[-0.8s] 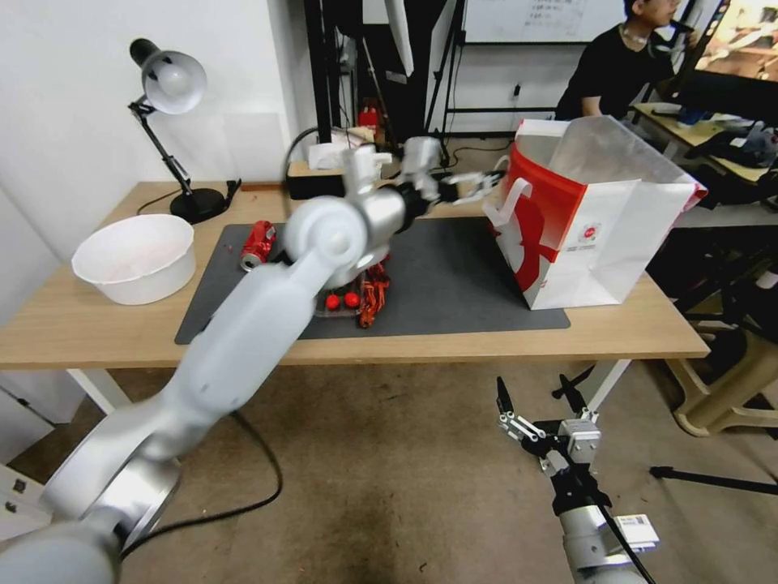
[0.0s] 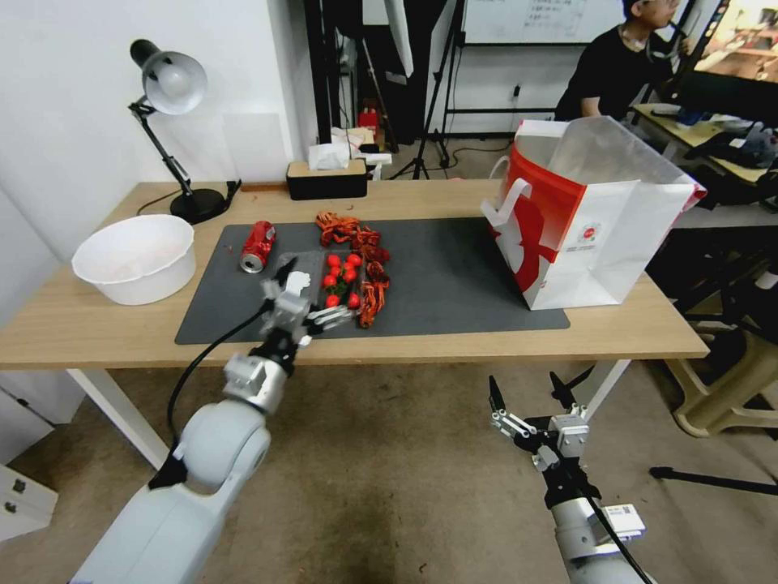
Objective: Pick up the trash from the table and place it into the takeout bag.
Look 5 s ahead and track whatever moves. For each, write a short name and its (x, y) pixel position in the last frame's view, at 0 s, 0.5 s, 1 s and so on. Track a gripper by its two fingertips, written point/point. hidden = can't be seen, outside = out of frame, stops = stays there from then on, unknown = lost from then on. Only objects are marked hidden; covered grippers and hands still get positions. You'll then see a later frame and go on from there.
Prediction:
crushed red soda can: (258, 246) (258, 246) (258, 246) (258, 246) (258, 246) (258, 246) (258, 246) (258, 246) (258, 245) (268, 230) (290, 193)
robot's left gripper: (334, 239)/(386, 264) (224, 311)/(284, 320) (210, 347)/(271, 351) (218, 362)/(277, 364) (228, 346)/(285, 348) (245, 260)/(297, 264) (239, 230)/(286, 234) (240, 236)/(285, 237) (234, 252)/(278, 252) (245, 255)/(270, 253) (258, 238)/(282, 235)

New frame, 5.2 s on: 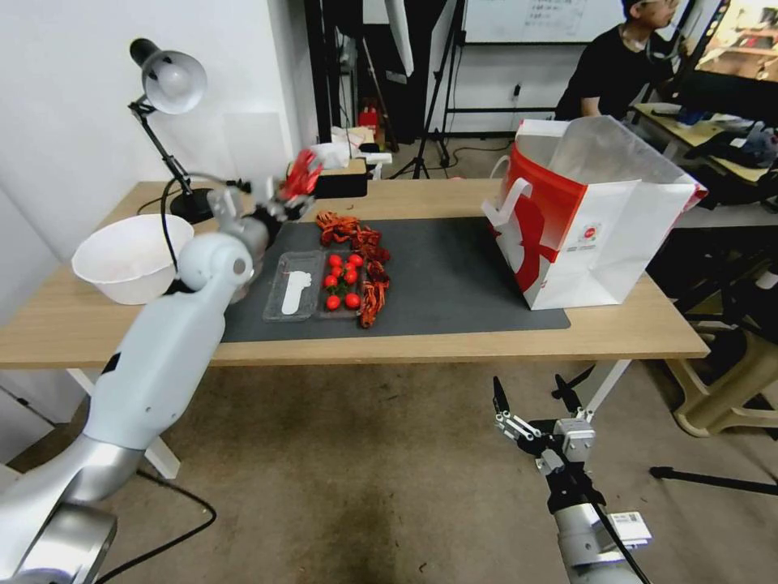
crushed red soda can: (299, 179) (446, 113) (554, 108) (592, 128) hidden hidden hidden hidden hidden hidden hidden
robot's left gripper: (269, 222)/(293, 219) (353, 144)/(377, 143) (521, 132)/(550, 128) (566, 148)/(597, 150) (547, 144)/(598, 149) (495, 147)/(547, 151) (389, 176)/(436, 196) (276, 234)/(328, 253) (177, 310)/(238, 317) (189, 355)/(248, 355) (202, 363)/(260, 364)
robot's right gripper: (558, 376)/(498, 377) (558, 375)/(498, 376) (563, 381)/(502, 382) (566, 385)/(504, 385) (569, 386)/(506, 387) (566, 385)/(503, 386) (566, 384)/(503, 386) (566, 378)/(504, 381) (565, 371)/(504, 374) (561, 364)/(504, 367) (552, 353)/(496, 360)

